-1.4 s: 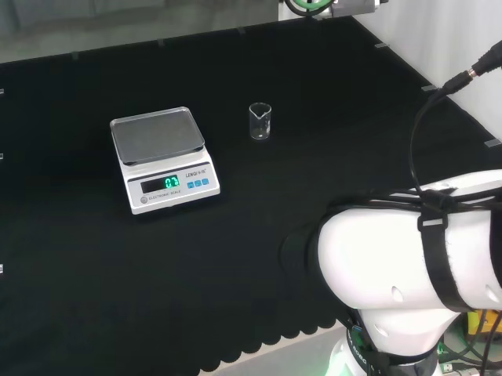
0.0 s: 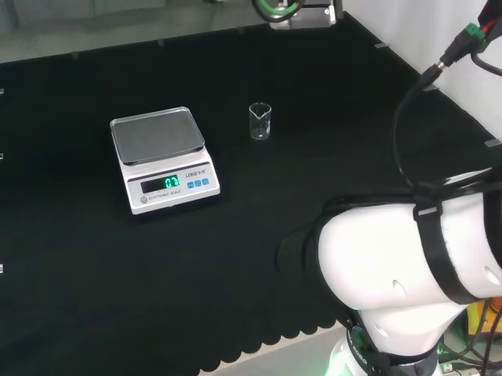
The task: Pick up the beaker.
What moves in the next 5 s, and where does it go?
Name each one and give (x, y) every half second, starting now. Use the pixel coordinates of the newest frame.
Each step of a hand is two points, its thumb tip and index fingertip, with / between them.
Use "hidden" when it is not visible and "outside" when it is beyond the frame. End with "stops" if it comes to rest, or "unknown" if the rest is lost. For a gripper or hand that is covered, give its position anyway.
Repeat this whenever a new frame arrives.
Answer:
white robot hand: outside (247, 3)/(311, 5) (244, 21)/(303, 19) (235, 29)/(289, 26) (221, 39)/(272, 34) (220, 63)/(263, 55) (222, 82)/(260, 72) (225, 94)/(261, 83) (227, 104)/(264, 94) (227, 113)/(265, 103) (228, 116)/(264, 106)

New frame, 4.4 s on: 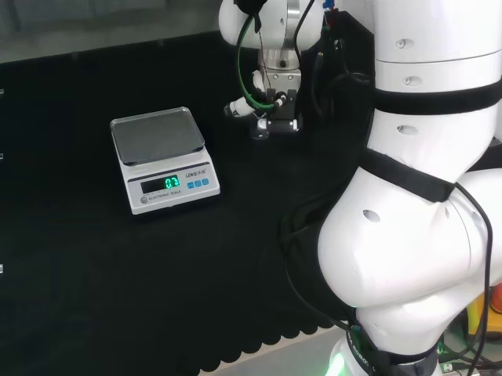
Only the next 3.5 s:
small clear glass beaker: (260, 121) (260, 121) (260, 121) (260, 121) (258, 122) (258, 111) (258, 96) (258, 82)
white robot hand: (227, 112)/(265, 103) (227, 116)/(264, 106) (231, 119)/(264, 109) (234, 123)/(264, 113) (237, 126)/(259, 115) (238, 114)/(258, 103) (238, 99)/(259, 89) (238, 84)/(260, 74)

